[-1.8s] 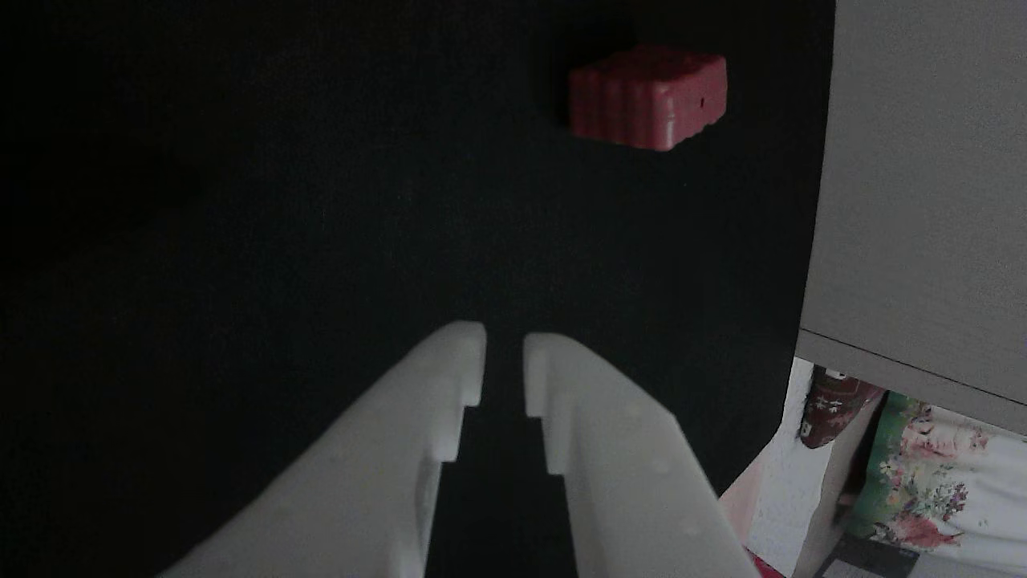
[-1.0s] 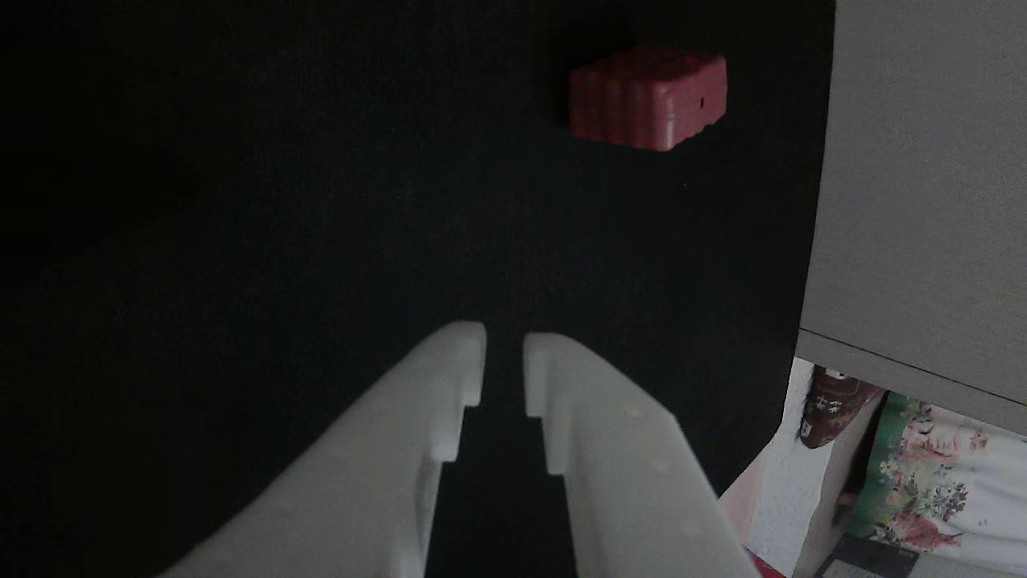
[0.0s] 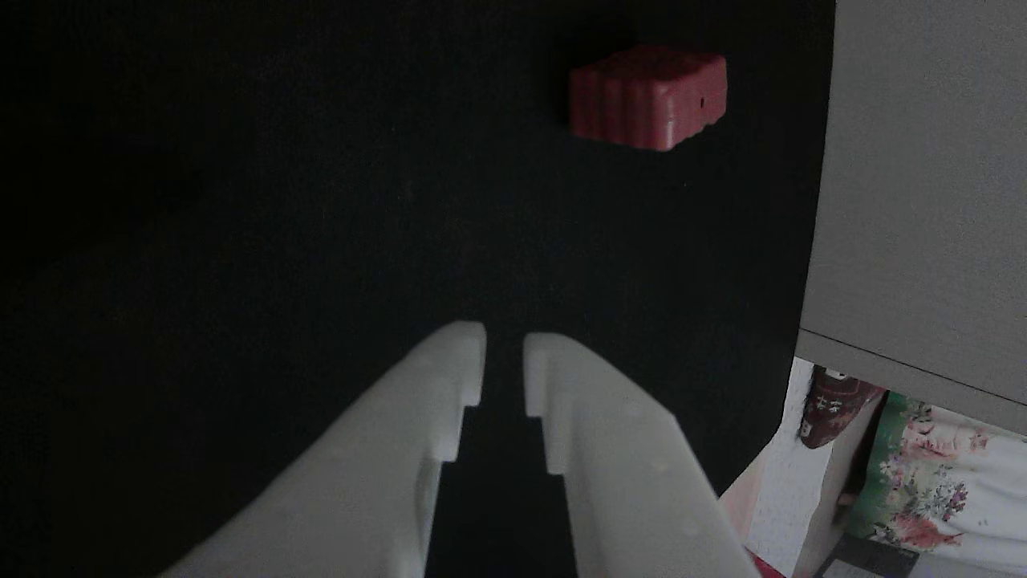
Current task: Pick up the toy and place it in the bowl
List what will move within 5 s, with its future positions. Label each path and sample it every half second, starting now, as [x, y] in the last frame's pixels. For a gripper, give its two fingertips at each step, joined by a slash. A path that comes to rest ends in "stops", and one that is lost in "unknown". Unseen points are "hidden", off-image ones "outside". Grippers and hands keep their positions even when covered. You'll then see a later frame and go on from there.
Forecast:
red toy block: [648, 98] [648, 98] [648, 98] [628, 116] [594, 146] [560, 175] [485, 166] [485, 187] [494, 209] [499, 217] [524, 241]
white robot gripper: [475, 328]/[534, 339] [475, 328]/[534, 339] [475, 328]/[534, 339] [475, 328]/[534, 339] [475, 328]/[534, 339] [475, 328]/[534, 339] [481, 309]/[541, 320] stops

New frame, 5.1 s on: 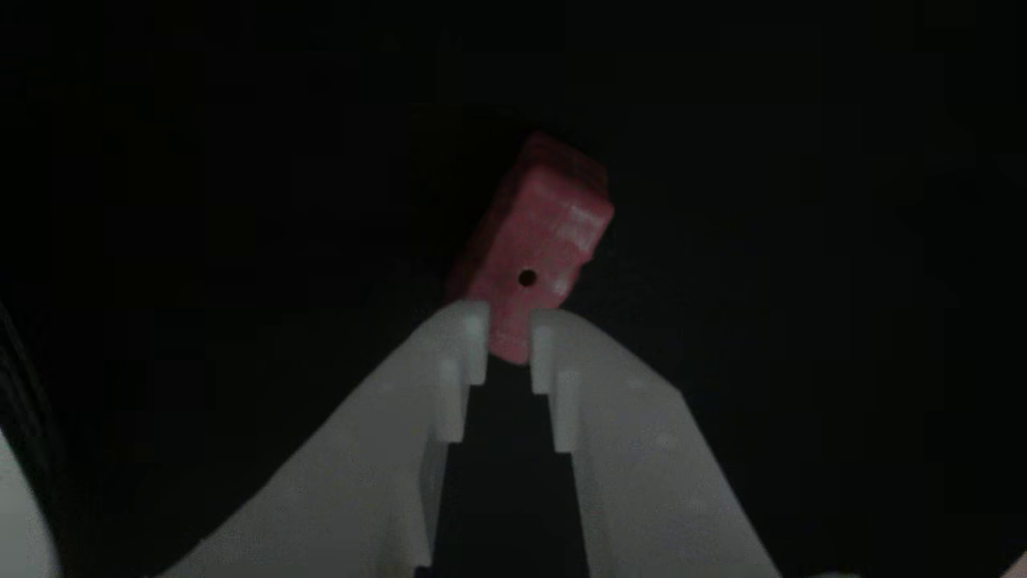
red toy block: [530, 247] [534, 228] [538, 208] [557, 211] [614, 247] [666, 319] [622, 403] [549, 410] [549, 411] [546, 421] [542, 430]
white robot gripper: [480, 305]/[541, 315] [480, 305]/[588, 312] [480, 305]/[636, 310] [480, 305]/[741, 315] [480, 304]/[855, 325] [480, 304]/[855, 325] [478, 304]/[763, 320] [475, 304]/[624, 312] [475, 305]/[624, 313] [473, 317]/[623, 327] [472, 329]/[621, 340]

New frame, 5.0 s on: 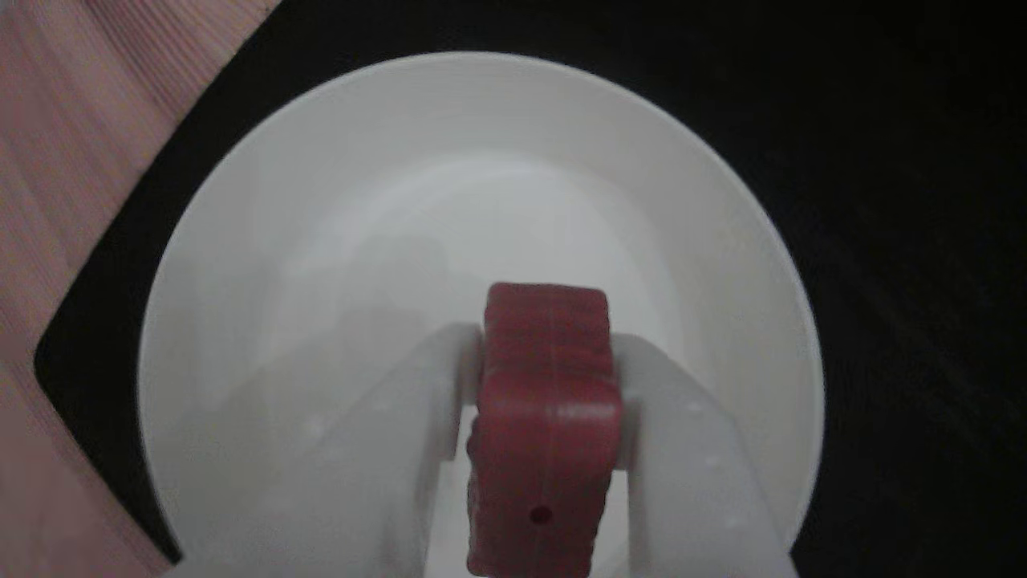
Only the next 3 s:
red toy block: [542, 430] [537, 381] [323, 434] [0, 430] hidden hidden hidden
white robot gripper: [472, 329]/[621, 340] [474, 328]/[709, 340] [476, 328]/[641, 340] [479, 340]/[538, 352] [477, 333]/[537, 344] stops

